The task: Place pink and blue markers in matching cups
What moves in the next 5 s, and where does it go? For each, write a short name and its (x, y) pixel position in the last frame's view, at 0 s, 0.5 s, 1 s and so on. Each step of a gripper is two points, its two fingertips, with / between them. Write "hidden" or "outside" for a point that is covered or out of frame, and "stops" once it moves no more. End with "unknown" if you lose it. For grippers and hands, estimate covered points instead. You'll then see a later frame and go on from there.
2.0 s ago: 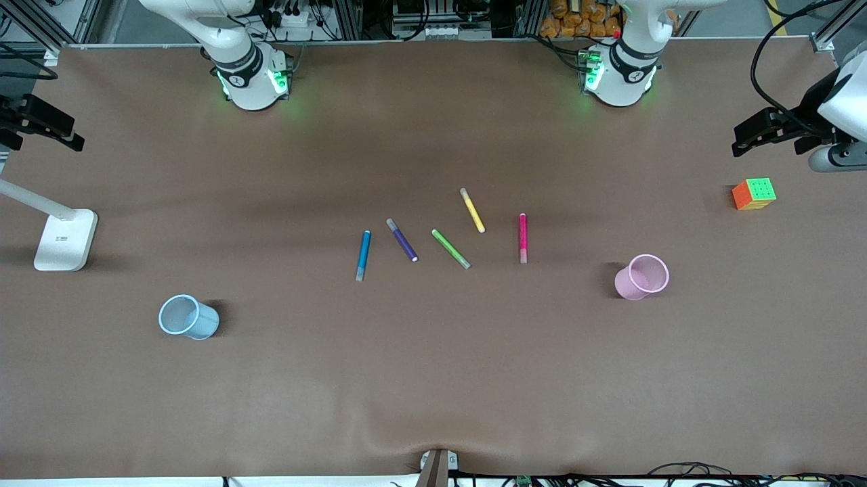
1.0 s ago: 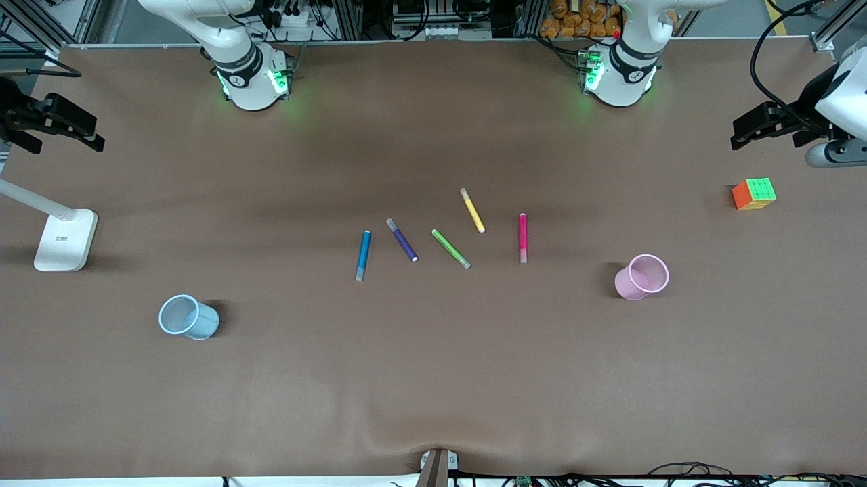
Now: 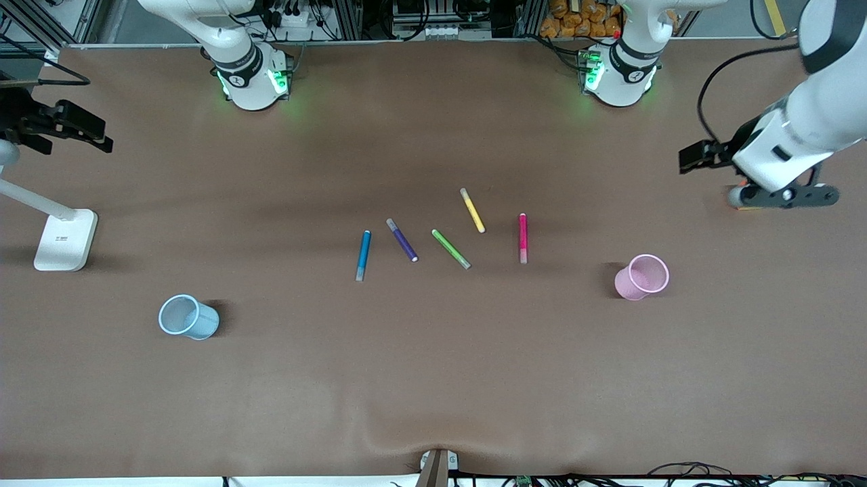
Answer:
blue marker: (363, 254) (363, 254) (363, 254) (363, 254) (363, 254) (363, 254) (363, 254) (362, 254) (352, 256) (342, 257) hidden
pink marker: (523, 238) (523, 238) (523, 238) (523, 238) (523, 238) (523, 238) (523, 238) (529, 242) (577, 252) (625, 261) (653, 262)
robot's left gripper: (685, 172)/(737, 171) (617, 210)/(663, 209) (548, 234)/(588, 232) (532, 244)/(568, 243) (510, 246)/(544, 245) (510, 249)/(538, 248) (515, 247)/(528, 247) (522, 251)/(528, 251) (556, 263)/(564, 262) (620, 275)/(628, 273) (675, 286)/(683, 285)
robot's right gripper: (54, 149)/(110, 147) (122, 171)/(177, 165) (228, 217)/(275, 208) (288, 255)/(331, 249) (320, 279)/(358, 273) (345, 269)/(381, 266) (341, 273)/(375, 271) (341, 272)/(375, 270) (355, 273)/(364, 272) (347, 279)/(353, 278) (329, 288)/(335, 285)

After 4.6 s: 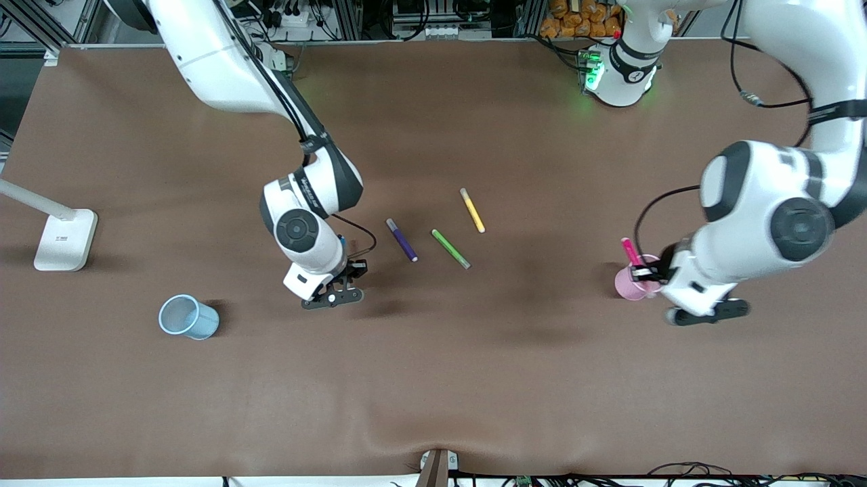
blue marker: (340, 257) hidden hidden hidden hidden (179, 312) (161, 315) (160, 320) (167, 316) stops
pink marker: (637, 264) (658, 262) (680, 260) (694, 259) (695, 262) (695, 264) hidden hidden hidden hidden hidden
robot's left gripper: (638, 279)/(646, 277) (681, 287)/(690, 286) (696, 281)/(705, 279) (698, 267)/(706, 263) (731, 266)/(738, 261) (706, 278)/(711, 271) (687, 288)/(691, 281) (675, 280)/(678, 273) (673, 279)/(676, 272) (670, 291)/(680, 273) (672, 304)/(703, 271)
robot's right gripper: (343, 280)/(349, 279) (321, 292)/(328, 289) (298, 302)/(306, 298) (253, 311)/(260, 306) (212, 319)/(219, 313) (193, 323)/(199, 315) (167, 325)/(173, 317) (165, 330)/(170, 322) (178, 316)/(181, 308) (167, 312)/(170, 304) (172, 317)/(176, 309)

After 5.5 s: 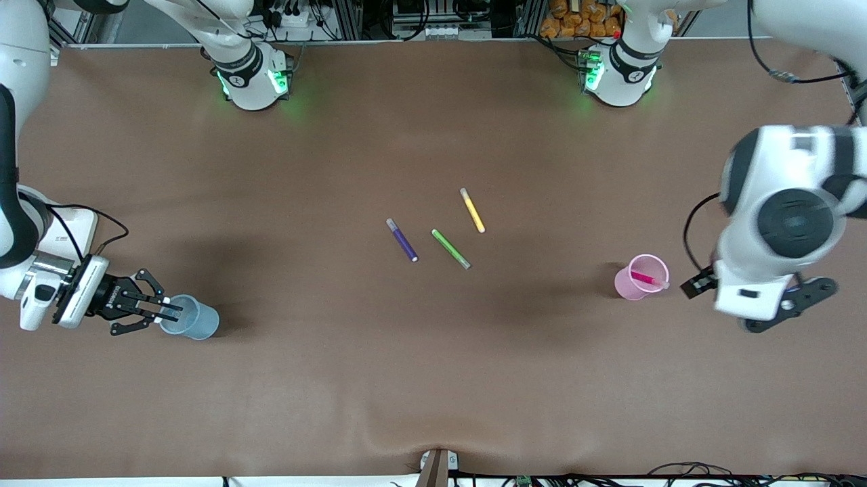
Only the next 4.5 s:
blue marker: (169, 314) (175, 317) (186, 319) stops
robot's left gripper: (701, 287)/(746, 260) (720, 269)/(771, 245) (733, 242)/(791, 224) (750, 223)/(809, 211) (769, 186)/(824, 179) (758, 155)/(812, 148) (752, 156)/(806, 149) (742, 155)/(796, 150) (737, 150)/(793, 146) (747, 149)/(805, 143)
robot's right gripper: (178, 319)/(182, 311) (182, 322)/(185, 315) (172, 334)/(185, 305) (138, 346)/(161, 303) (100, 329)/(135, 285) (59, 280)/(109, 242) (11, 221)/(73, 199) (37, 174)/(90, 169) (47, 151)/(99, 155) (48, 150)/(101, 154)

